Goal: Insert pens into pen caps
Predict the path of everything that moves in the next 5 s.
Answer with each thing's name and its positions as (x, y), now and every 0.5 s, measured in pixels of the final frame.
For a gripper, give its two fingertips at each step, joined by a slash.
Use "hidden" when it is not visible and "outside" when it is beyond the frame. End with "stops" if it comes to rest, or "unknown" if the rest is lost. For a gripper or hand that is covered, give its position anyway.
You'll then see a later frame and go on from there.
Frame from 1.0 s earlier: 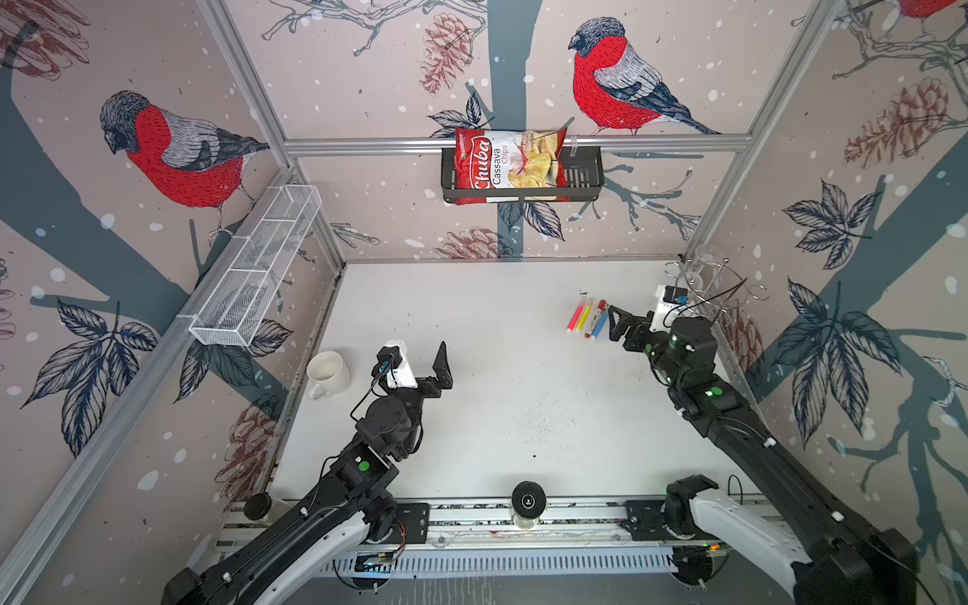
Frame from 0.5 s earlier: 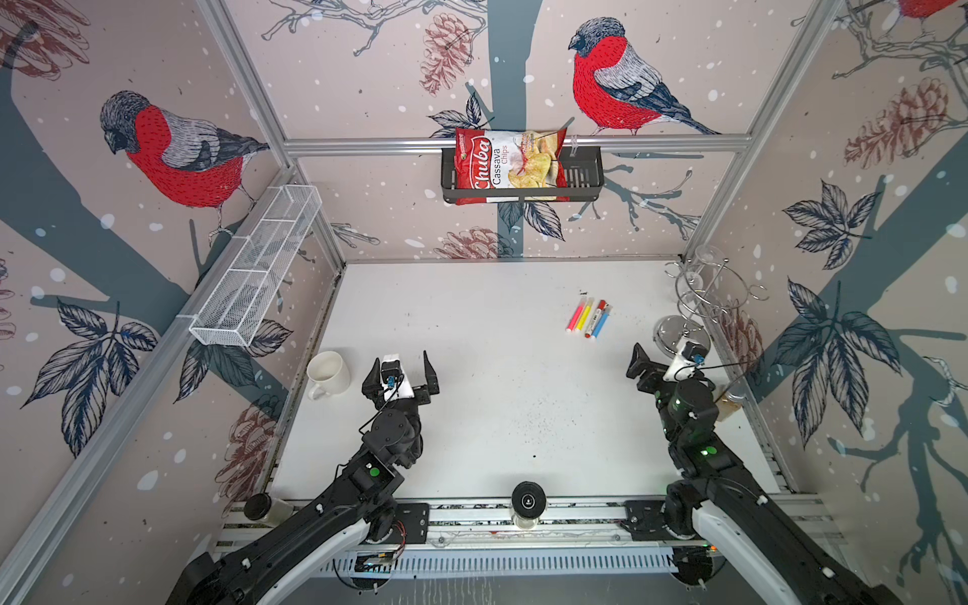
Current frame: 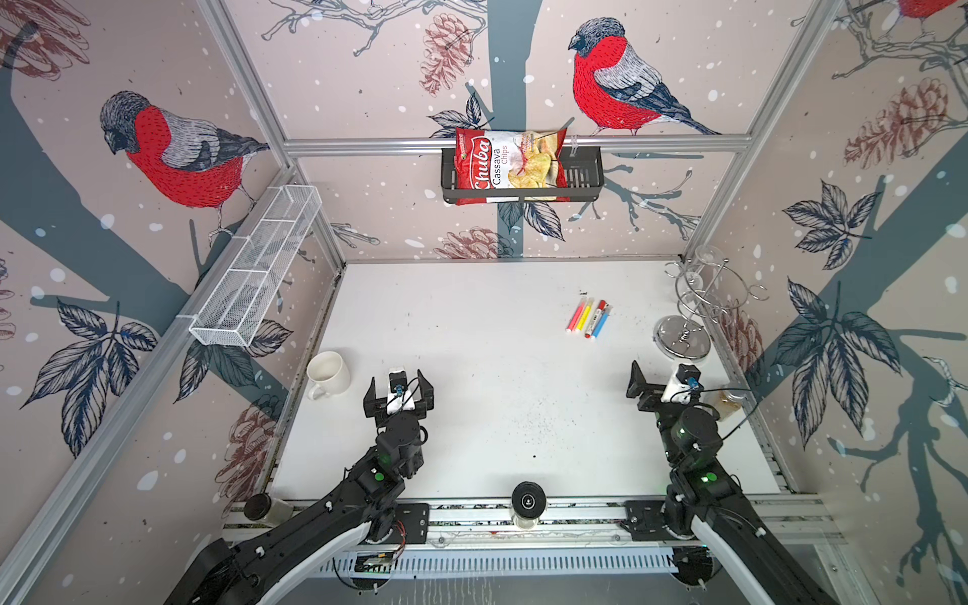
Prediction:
robot's left gripper: (375, 379)/(417, 372) (373, 380)/(415, 372) (361, 373)/(404, 359) (349, 368)/(391, 351) (348, 362)/(389, 345) (350, 359)/(390, 342) (353, 362)/(393, 347) (356, 366)/(395, 354) (370, 363)/(409, 358) (368, 347)/(407, 341) (369, 339)/(406, 334)
robot's right gripper: (635, 363)/(676, 367) (641, 361)/(683, 367) (675, 346)/(716, 360) (689, 340)/(730, 358) (694, 336)/(735, 356) (690, 332)/(730, 351) (690, 330)/(729, 349) (666, 340)/(704, 356) (650, 343)/(690, 353) (646, 330)/(684, 339) (648, 335)/(686, 345)

